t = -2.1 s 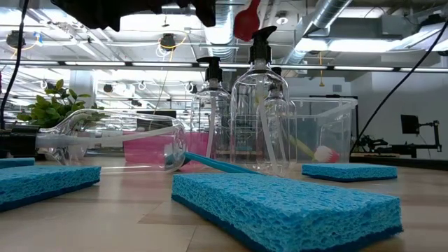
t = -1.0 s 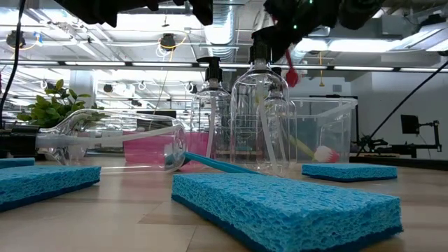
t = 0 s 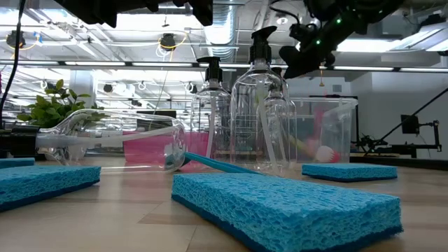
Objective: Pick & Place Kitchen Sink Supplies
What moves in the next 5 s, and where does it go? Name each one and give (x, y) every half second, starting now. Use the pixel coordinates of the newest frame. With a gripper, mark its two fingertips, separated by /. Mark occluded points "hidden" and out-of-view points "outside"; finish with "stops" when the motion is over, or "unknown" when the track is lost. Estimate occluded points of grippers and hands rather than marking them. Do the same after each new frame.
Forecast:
red dish brush: (315, 130) (308, 140) stops
blue dish brush: (213, 162) (213, 162) (213, 162) (213, 162) (213, 162) (213, 162) (213, 162) (210, 162) (205, 162) (201, 162) (195, 160)
clear pump bottle: (94, 141) (94, 141) (94, 141) (94, 141) (94, 141) (94, 141) (94, 141) (93, 141) (92, 141) (91, 140) (74, 139)
clear pump bottle: (260, 108) (260, 108) (260, 108) (260, 108) (260, 108) (243, 110) stops
right gripper: (284, 78)/(297, 74) (284, 42)/(295, 43) (286, 16)/(294, 18) (284, 36)/(291, 39) (281, 65)/(286, 69) (262, 127)/(268, 130) (242, 145)/(249, 148) (231, 149)/(239, 152) (225, 157)/(232, 159) (219, 164)/(226, 167) (217, 162)/(225, 164)

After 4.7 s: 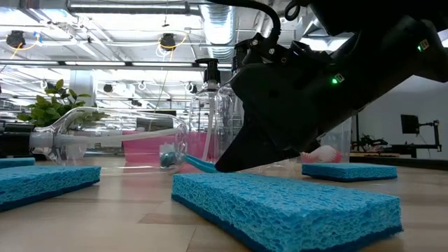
blue dish brush: (199, 162) (192, 159) (186, 155) (182, 157) (181, 160) (181, 160) (181, 160) (181, 160) (180, 131) (179, 101) (221, 0)
blue sponge: (29, 186) (23, 189) (17, 192) stops
clear pump bottle: (91, 140) (63, 139) (36, 138) (25, 137) stops
right gripper: (216, 167)/(224, 169) (218, 158)/(225, 160) (219, 148)/(226, 151) (221, 134)/(226, 137) (215, 133)/(220, 137) (210, 152)/(217, 156) (221, 164)/(228, 164) (232, 176)/(239, 173) (230, 146)/(237, 145) (227, 117)/(234, 118) (249, 9)/(255, 12)

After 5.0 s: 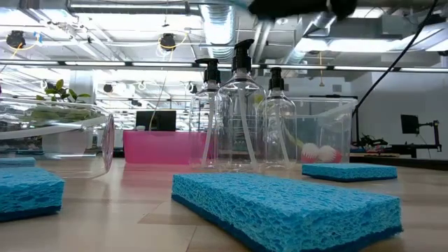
blue dish brush: (221, 0) hidden hidden hidden hidden hidden (332, 104) (328, 125) stops
right gripper: (249, 9)/(255, 12) outside outside outside outside outside (345, 81)/(356, 80) (339, 77)/(356, 74) (333, 65)/(348, 64) (323, 63)/(333, 65) (315, 85)/(321, 87)

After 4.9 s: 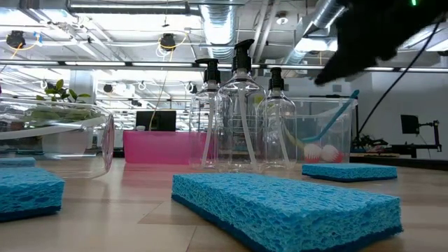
blue sponge: (349, 172) (344, 172) (339, 172) (333, 172) (318, 171) (302, 169) (307, 167) (315, 139) (283, 34) (267, 13) (268, 8)
clear pump bottle: (242, 111) (242, 111) (242, 111) (242, 111) (237, 112) (232, 112) stops
right gripper: (315, 82)/(321, 84) (315, 95)/(321, 97) (314, 109)/(320, 111) (314, 122)/(320, 124) (308, 146)/(308, 142) (302, 169)/(297, 161) (317, 176)/(308, 165) (332, 146)/(321, 133) (289, 35)/(289, 23) (266, 18)/(267, 8) outside

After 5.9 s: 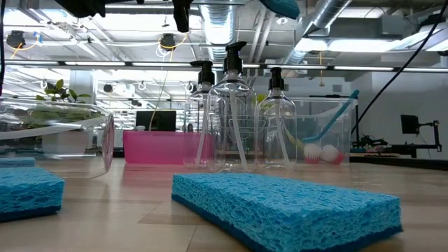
blue sponge: (270, 0) (263, 0) (255, 0) (253, 1) (253, 0) (253, 0) (253, 0) (254, 1) (255, 2) (251, 2) (245, 3)

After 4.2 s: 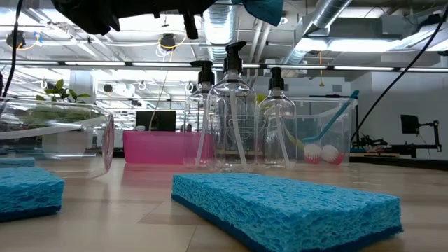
blue sponge: (255, 2) (249, 3) (214, 20) (164, 59) (169, 96) (168, 102) (170, 116) (172, 130) hidden hidden hidden
blue sponge: (287, 211) (287, 211) (287, 211) (287, 211) (287, 211) (287, 211) (287, 211) (287, 211) (287, 211) (287, 211) (315, 213)
left gripper: outside outside outside (159, 41)/(153, 45) (167, 80)/(160, 82) (167, 87)/(160, 87) (168, 85)/(150, 86) (169, 84)/(140, 84) (173, 78)/(141, 79) (155, 36)/(144, 32) (152, 40)/(143, 39)
right gripper: (243, 1)/(249, 0) outside outside outside (259, 4)/(262, 7) (259, 4)/(262, 8) (258, 4)/(262, 8) (258, 5)/(261, 9) (253, 0)/(259, 2) (231, 98)/(236, 102) (229, 161)/(224, 158)

